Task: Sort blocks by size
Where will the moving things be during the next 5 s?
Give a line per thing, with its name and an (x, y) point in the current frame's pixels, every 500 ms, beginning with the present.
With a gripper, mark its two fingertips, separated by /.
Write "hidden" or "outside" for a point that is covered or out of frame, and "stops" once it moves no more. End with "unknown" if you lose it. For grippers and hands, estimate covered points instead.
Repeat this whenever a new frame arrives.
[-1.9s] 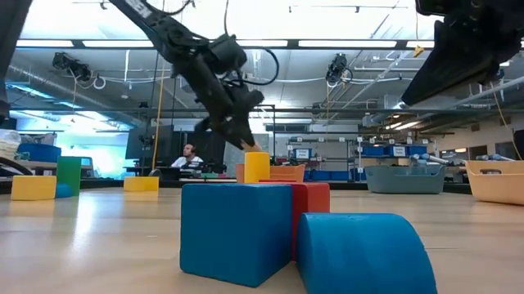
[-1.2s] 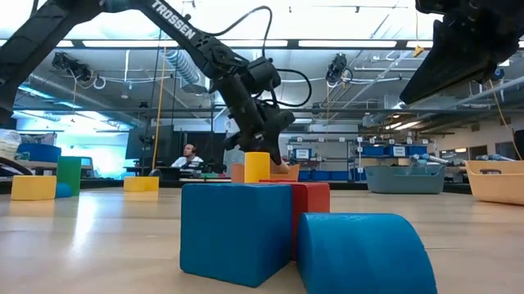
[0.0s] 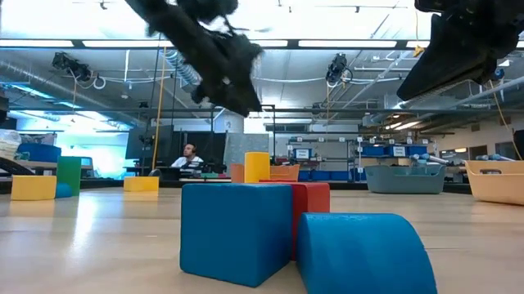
red cube: (291, 221) (291, 221) (291, 221) (291, 221) (291, 221) (289, 221) (279, 220) (303, 210) (367, 163) (435, 111) (493, 137)
robot's left gripper: (249, 114)/(260, 110) (187, 97)/(189, 87) (150, 93)/(141, 77) (141, 94)/(131, 78) stops
robot's right gripper: (399, 98)/(400, 99) (366, 70)/(366, 75) (285, 41)/(286, 49) (278, 92)/(257, 100) (339, 162)/(270, 153) (321, 184)/(255, 176) (313, 227)/(253, 214) (316, 218)/(286, 210) (354, 132)/(341, 132) (428, 108)/(433, 108) (482, 145)/(497, 144)

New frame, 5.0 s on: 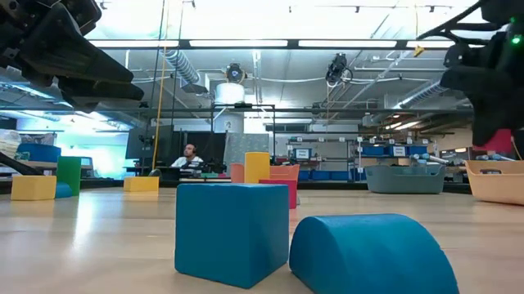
red cube: (493, 137) (516, 166) hidden hidden hidden hidden hidden hidden hidden hidden hidden
robot's left gripper: (142, 95)/(132, 79) (142, 95)/(132, 79) (146, 83)/(137, 67) (119, 78)/(115, 69) outside outside outside outside outside outside outside
robot's right gripper: (482, 145)/(497, 144) (519, 164)/outside (476, 117)/(488, 118) (382, 80)/(383, 81) (382, 88)/(383, 89) (380, 86)/(382, 88) (380, 86)/(381, 87) (377, 90)/(378, 90) stops

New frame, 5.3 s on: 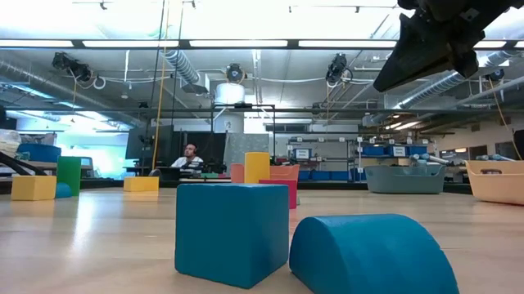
mint green block: hidden (8, 183) (60, 188) (154, 154) (247, 80) (264, 49) (266, 50) (239, 82) (204, 93) (215, 80) (215, 80)
robot's left gripper: outside (27, 191)/(3, 197) (79, 186)/(67, 189) (166, 154)/(163, 153) (260, 74)/(262, 64) (269, 53)/(271, 41) (270, 55)/(272, 43) (246, 87)/(246, 75) (218, 97)/(211, 86) (229, 84)/(222, 73) (230, 82)/(224, 71)
robot's right gripper: (376, 89)/(377, 90) (375, 88)/(377, 89) (374, 87)/(375, 88) (359, 108)/(365, 112) (335, 73)/(344, 84) (303, 51)/(313, 59) (281, 31)/(290, 49) (232, 38)/(244, 28) (222, 77)/(225, 57) (222, 90)/(218, 68) (221, 87)/(219, 73)

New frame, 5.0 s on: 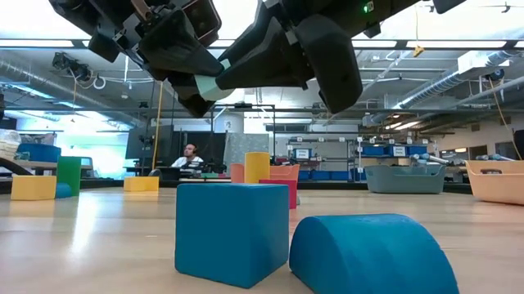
mint green block: (215, 80) (217, 89) (234, 91) (298, 98) hidden (393, 140) (405, 164) hidden hidden hidden hidden
robot's left gripper: (230, 82)/(224, 71) (239, 86)/(233, 72) (243, 93)/(236, 77) (244, 109)/(240, 99) (244, 112)/(244, 101) (242, 109)/(241, 97) (242, 109)/(241, 97) (242, 109)/(241, 97) (243, 110)/(243, 99) (240, 105)/(239, 98) (239, 103)/(238, 95)
robot's right gripper: (221, 87)/(219, 73) (224, 91)/(222, 77) (239, 95)/(239, 79) (301, 103)/(301, 88) (361, 126)/(369, 118) (388, 144)/(399, 138) (399, 167)/(412, 165) (398, 181)/(415, 178) (387, 147)/(407, 147) (379, 110)/(396, 114) (384, 92)/(401, 106)

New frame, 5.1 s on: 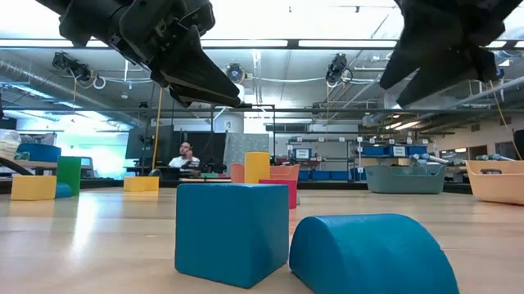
tall yellow block: (257, 180) (257, 180) (257, 180) (253, 180) (250, 180) (247, 180) (249, 154) (257, 124) (269, 147) (280, 169) (282, 174)
robot's left gripper: (239, 103)/(238, 95) (236, 108)/(235, 100) (213, 83)/(212, 76) (180, 107)/(177, 101) stops
robot's right gripper: (382, 88)/(398, 104) (339, 91)/(356, 105) (301, 105)/(321, 115) (255, 137)/(283, 144) (234, 167)/(264, 168) (232, 168)/(255, 170) (235, 141)/(247, 143) (259, 120)/(268, 123) (273, 148)/(282, 149) (276, 163)/(289, 163) (275, 123)/(287, 124)

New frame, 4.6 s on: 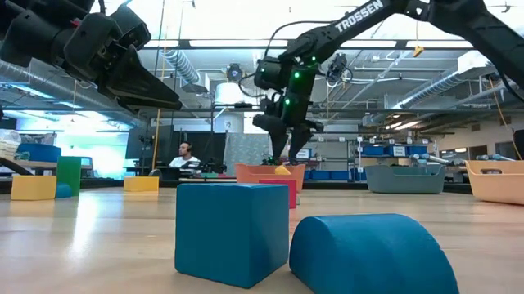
robot's left gripper: (181, 107)/(179, 100) (181, 107)/(179, 100) (181, 107)/(178, 100) (190, 86)/(188, 75) (190, 91)/(190, 77) (182, 105)/(194, 93) (144, 136)/(159, 134) (132, 167)/(145, 169) (127, 178)/(139, 181) (131, 186)/(142, 189) (134, 187)/(141, 188)
robot's right gripper: (275, 159)/(290, 158) (276, 112)/(287, 112) (332, 83)/(342, 87) (362, 88)/(370, 95) (354, 101)/(363, 106) stops

